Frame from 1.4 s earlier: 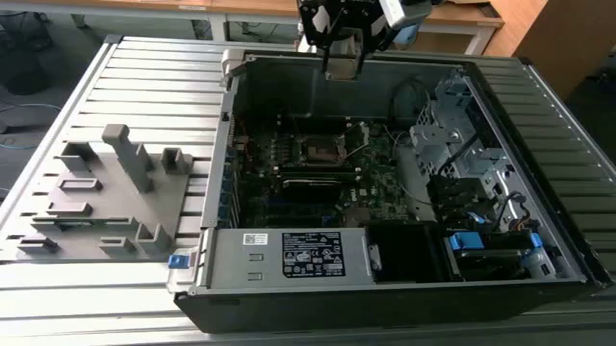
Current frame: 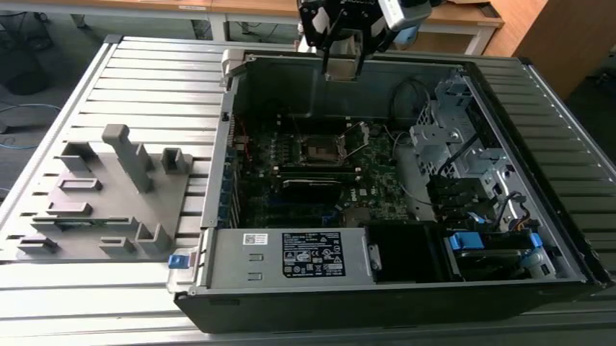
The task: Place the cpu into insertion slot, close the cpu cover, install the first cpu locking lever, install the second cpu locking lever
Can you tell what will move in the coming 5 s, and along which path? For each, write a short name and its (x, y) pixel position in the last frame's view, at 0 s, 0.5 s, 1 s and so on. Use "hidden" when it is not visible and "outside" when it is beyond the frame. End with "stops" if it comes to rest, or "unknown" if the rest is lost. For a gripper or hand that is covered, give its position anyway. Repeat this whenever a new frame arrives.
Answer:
square silver CPU: (341, 69) (340, 71) (340, 72) (340, 73) (340, 75) (340, 76) (340, 77) (339, 78) stops

